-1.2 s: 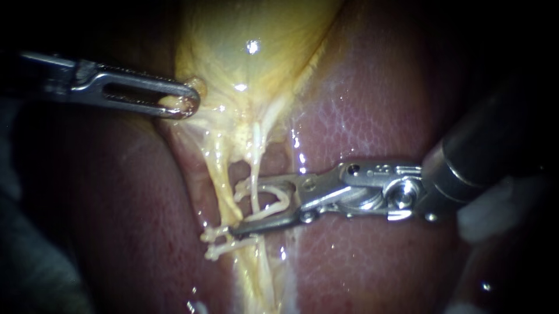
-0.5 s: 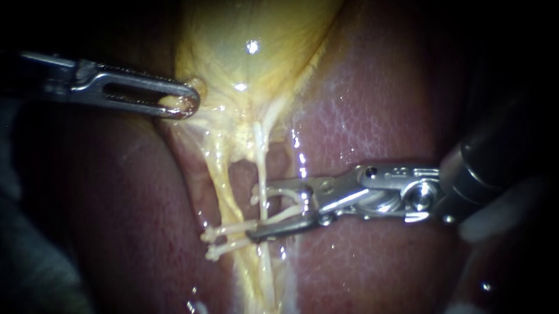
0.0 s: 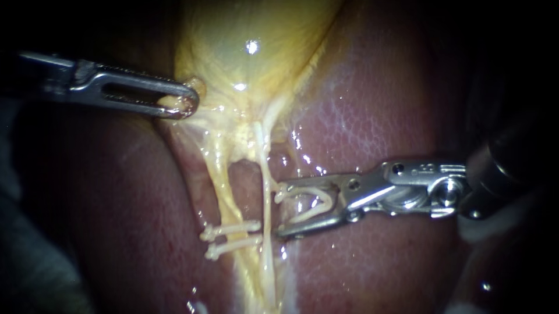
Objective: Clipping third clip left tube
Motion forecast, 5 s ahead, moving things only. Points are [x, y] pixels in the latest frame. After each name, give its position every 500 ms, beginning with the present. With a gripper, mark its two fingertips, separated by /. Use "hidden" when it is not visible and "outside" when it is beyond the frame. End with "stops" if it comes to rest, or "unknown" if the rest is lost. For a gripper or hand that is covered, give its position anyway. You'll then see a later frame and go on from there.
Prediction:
white surgical clip: [304, 204] [316, 205] [318, 209] [297, 214] [272, 215] [268, 208] [255, 203] [228, 205] [214, 199] [211, 193] [210, 193]
right gripper: [278, 186]/[275, 232] [286, 185]/[285, 235] [287, 189]/[286, 241] [266, 195]/[264, 246] [242, 198]/[238, 246] [241, 193]/[237, 236] [229, 190]/[225, 231] [202, 193]/[197, 234] [186, 184]/[183, 226] [181, 184]/[179, 215] [179, 190]/[177, 207]

